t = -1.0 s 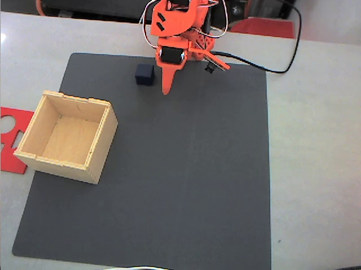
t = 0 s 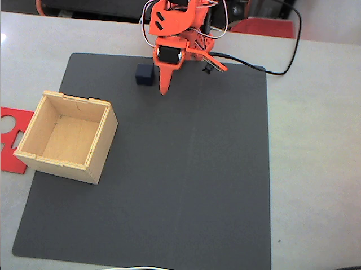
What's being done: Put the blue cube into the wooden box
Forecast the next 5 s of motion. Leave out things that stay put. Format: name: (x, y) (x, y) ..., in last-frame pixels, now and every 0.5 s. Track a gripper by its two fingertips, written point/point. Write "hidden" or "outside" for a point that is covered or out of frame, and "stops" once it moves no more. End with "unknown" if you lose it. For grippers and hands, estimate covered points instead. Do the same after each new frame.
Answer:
gripper: (163, 93)/(163, 93) (161, 90)/(160, 95) (147, 51)/(142, 59) (126, 33)/(118, 41) (133, 60)/(125, 70) (148, 57)/(147, 74) (145, 49)/(143, 66) (142, 49)/(137, 66) (135, 58)/(129, 75) (144, 65)/(140, 83) (151, 65)/(149, 77)

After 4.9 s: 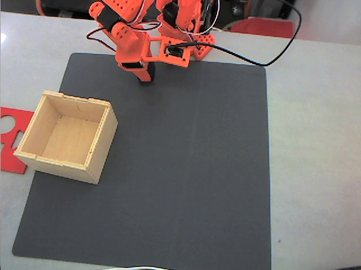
dark blue cube: (146, 72) (126, 71) (95, 74) (56, 101) (61, 123) (66, 133) (60, 150) stops
gripper: (151, 65)/(149, 77) (134, 68)/(131, 77) (94, 75)/(90, 80) (60, 105)/(54, 110) (66, 122)/(59, 130) (75, 131)/(69, 139) (76, 133)/(65, 148) (73, 119)/(73, 119) outside (169, 12)/(169, 12) (173, 89)/(173, 89)

